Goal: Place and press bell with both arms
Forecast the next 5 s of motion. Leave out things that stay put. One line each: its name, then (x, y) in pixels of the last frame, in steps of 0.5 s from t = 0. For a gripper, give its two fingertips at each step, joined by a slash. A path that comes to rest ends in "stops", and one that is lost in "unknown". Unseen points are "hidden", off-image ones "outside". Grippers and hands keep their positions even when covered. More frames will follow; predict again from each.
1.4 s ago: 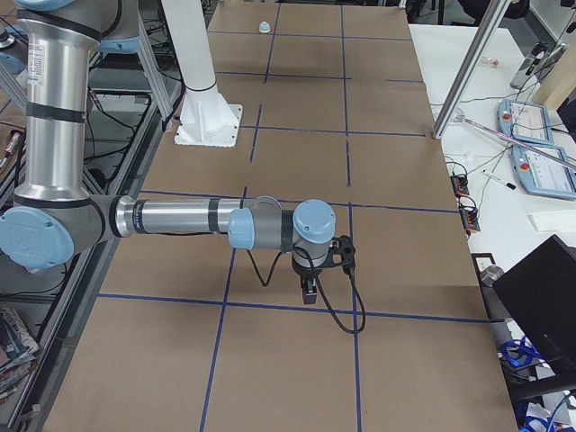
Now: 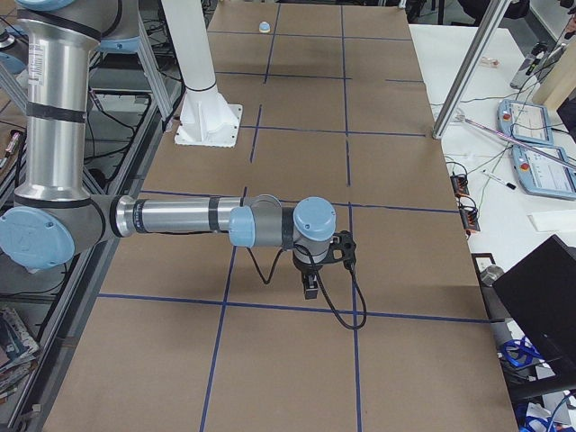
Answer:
small blue and white bell: (265, 27) (265, 27) (265, 27) (265, 27) (265, 27) (265, 27) (265, 27) (265, 27) (265, 28) (270, 34) (284, 49)
robot's left gripper: outside/(291, 1) (288, 5)/(286, 11) (281, 16)/(277, 22) (276, 22)/(271, 27) (270, 23)/(267, 28) (265, 26)/(262, 32) (261, 25)/(259, 31) (263, 26)/(261, 32) (262, 27)/(260, 34) (264, 31)/(262, 35) (282, 43)/(280, 46)
robot's right gripper: (304, 261)/(308, 292) (306, 248)/(313, 277) (306, 243)/(314, 272) (305, 238)/(314, 267) (305, 237)/(313, 266) (305, 238)/(313, 266) (303, 239)/(311, 268) stops

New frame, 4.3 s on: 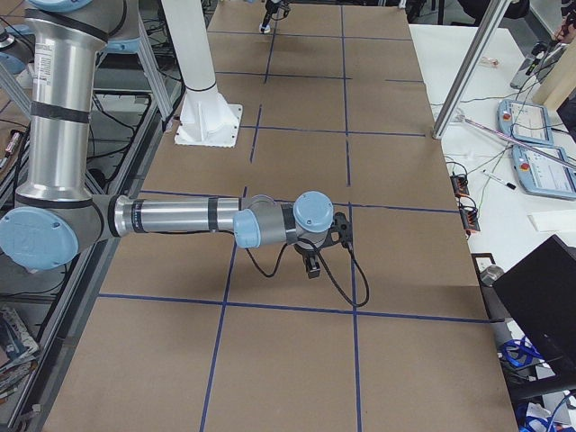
small blue and white bell: (265, 28) (279, 43) (293, 59) (308, 80) (322, 101) (331, 117) (334, 121) (335, 125) stops
robot's left gripper: (262, 29)/(260, 34) (273, 36)/(271, 40) (291, 61)/(291, 63) (306, 79)/(308, 84) (319, 103)/(319, 110) (327, 116)/(328, 124) (330, 121)/(331, 130) (331, 124)/(331, 132) (331, 126)/(331, 134) (332, 125)/(332, 136) (336, 121)/(338, 132)

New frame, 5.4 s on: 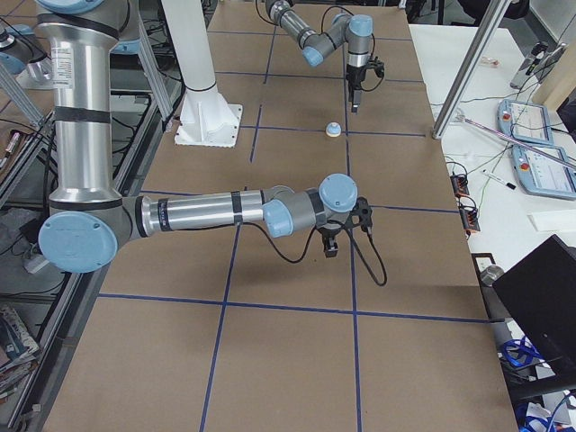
robot's left gripper: (350, 104)/(353, 113) (344, 84)/(347, 91) (334, 65)/(336, 71) (331, 53)/(334, 59) (329, 46)/(330, 53) (329, 45)/(330, 52) (329, 45)/(330, 51) (328, 44)/(329, 50) (327, 43)/(328, 49) (325, 41)/(325, 48) (323, 22)/(320, 30)
robot's right gripper: (323, 220)/(328, 248) (346, 167)/(346, 190) (339, 122)/(338, 140) (338, 109)/(336, 116) (337, 115)/(337, 115) (335, 120)/(335, 120) (334, 124)/(334, 124) (333, 125)/(333, 125) (340, 118)/(340, 118) (342, 132)/(342, 132) (348, 173)/(347, 182)

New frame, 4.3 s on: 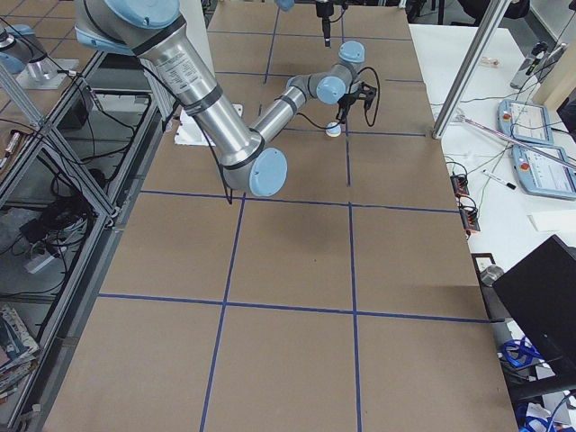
robot's left gripper: (326, 42)/(327, 49) (323, 32)/(321, 40) (321, 4)/(316, 13) outside outside stops
robot's right gripper: (342, 124)/(342, 124) (346, 155)/(345, 158) (342, 203)/(341, 228) (316, 241)/(320, 271) (303, 251)/(307, 282) (299, 256)/(303, 287) (296, 257)/(300, 286) stops

